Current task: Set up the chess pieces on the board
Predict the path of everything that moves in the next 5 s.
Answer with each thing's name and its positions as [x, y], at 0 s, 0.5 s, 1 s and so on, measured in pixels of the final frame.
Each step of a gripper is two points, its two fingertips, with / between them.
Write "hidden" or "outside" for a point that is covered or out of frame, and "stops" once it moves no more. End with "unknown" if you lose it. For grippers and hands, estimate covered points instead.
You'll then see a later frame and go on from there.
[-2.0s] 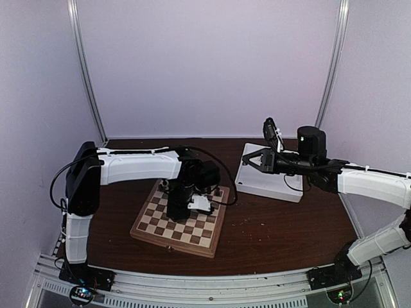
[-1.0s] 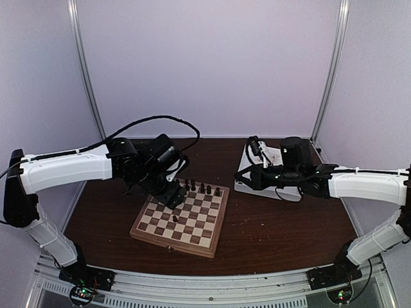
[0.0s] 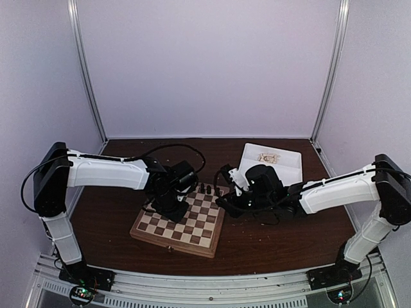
dark chess pawn: hidden hidden hidden hidden hidden hidden hidden hidden [223, 168] [220, 162] [215, 153]
robot's left gripper: [172, 215]/[180, 219] [175, 215]/[177, 216] [183, 194]/[185, 195] [191, 185]/[193, 186] [193, 187]/[195, 189] [192, 192]/[194, 193] [190, 191]/[195, 194] [189, 186]/[196, 189] [195, 179]/[202, 185] [208, 161]/[216, 174] [207, 149]/[217, 164]
robot's right gripper: [216, 202]/[218, 201] [216, 203]/[218, 203] [218, 203]/[219, 202] [223, 198]/[225, 197] [226, 195]/[228, 194] [226, 195]/[228, 194] [226, 195]/[229, 194] [226, 195]/[229, 194] [222, 170]/[224, 170] [218, 152]/[219, 153] [214, 146]/[215, 146]

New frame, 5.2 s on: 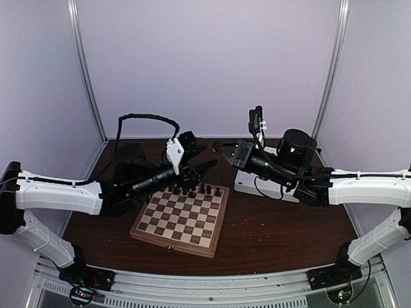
dark chess pawn: [214, 150] [212, 150] [211, 151] [210, 160] [208, 168] [209, 170] [211, 170] [214, 171] hidden hidden hidden
robot's left gripper: [207, 147]/[216, 161] [209, 148]/[215, 157] [211, 152]/[213, 155] [210, 163]/[212, 166] [208, 170]/[210, 174] [209, 171]/[211, 175] [209, 172]/[211, 176] [204, 171]/[211, 186] [175, 176]/[190, 189] [144, 175]/[168, 184] [135, 175]/[160, 184]
robot's right gripper: [213, 145]/[214, 145] [209, 147]/[209, 148] [209, 148]/[211, 150] [209, 152]/[217, 157] [214, 155]/[221, 159] [206, 166]/[212, 170] [208, 165]/[210, 166] [214, 166]/[215, 167] [227, 169]/[228, 169] [212, 188]/[214, 187] [203, 199]/[204, 198]

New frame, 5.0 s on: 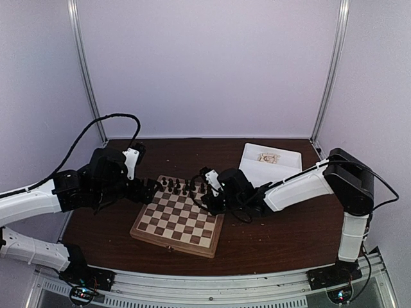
robot's left gripper: [135, 175]/[159, 184] [133, 174]/[157, 183] [131, 174]/[155, 184] [131, 174]/[155, 184] [131, 174]/[155, 184] [131, 174]/[155, 184] [132, 175]/[156, 185] [135, 178]/[158, 189] [143, 177]/[166, 189] stops
robot's right gripper: [203, 199]/[204, 198] [200, 196]/[201, 195] [199, 194]/[200, 193] [198, 193]/[199, 192] [198, 194]/[201, 192] [198, 195]/[203, 193] [197, 184]/[203, 180] [220, 167]/[226, 164] [250, 171]/[266, 172] [258, 176]/[276, 184] [255, 184]/[270, 193]

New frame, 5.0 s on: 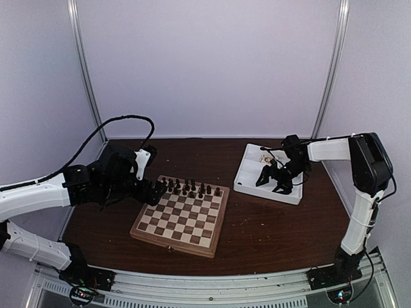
robot's right gripper: [256, 185]/[272, 193] [248, 179]/[260, 190] [238, 178]/[249, 186] [239, 181]/[243, 184] [239, 182]/[239, 182] [241, 174]/[241, 174] [246, 183]/[251, 187] [262, 192]/[269, 192] [287, 197]/[294, 194] [285, 177]/[299, 172] [268, 186]/[279, 178]

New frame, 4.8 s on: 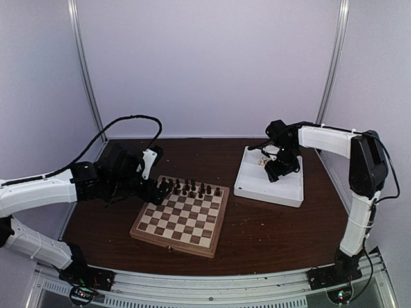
white plastic tray: [270, 176] [270, 176] [280, 182] stops
robot's left gripper: [148, 177]/[171, 189] [148, 175]/[171, 188] [148, 175]/[171, 188] [148, 176]/[171, 188] [149, 177]/[171, 189] [149, 177]/[172, 190] [154, 177]/[176, 190] stops
robot's right gripper: [271, 181]/[284, 174] [266, 186]/[276, 179] [271, 184]/[272, 184] [270, 184]/[271, 184] [267, 175]/[276, 175] [262, 178]/[269, 177] [262, 195]/[268, 194] [262, 196]/[268, 195] [264, 195]/[271, 193] [265, 191]/[269, 190] [264, 190]/[266, 189]

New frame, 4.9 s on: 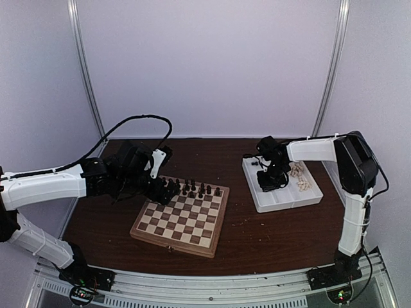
robot's left gripper: [156, 178]/[178, 190] [157, 179]/[178, 191] [160, 178]/[181, 190] [168, 179]/[190, 184] [190, 185]/[203, 176] [200, 191]/[208, 184] [203, 190]/[208, 186] [205, 187]/[208, 185] [211, 171]/[212, 168] [218, 152]/[219, 149] [219, 149]/[219, 145]
robot's right gripper: [264, 190]/[267, 189] [264, 184]/[266, 184] [250, 183]/[252, 183] [221, 196]/[222, 195] [206, 194]/[208, 193] [202, 194]/[204, 192] [202, 194]/[204, 192] [201, 194]/[207, 187] [212, 180]/[221, 173] [219, 158]/[228, 154] [219, 151]/[226, 149]

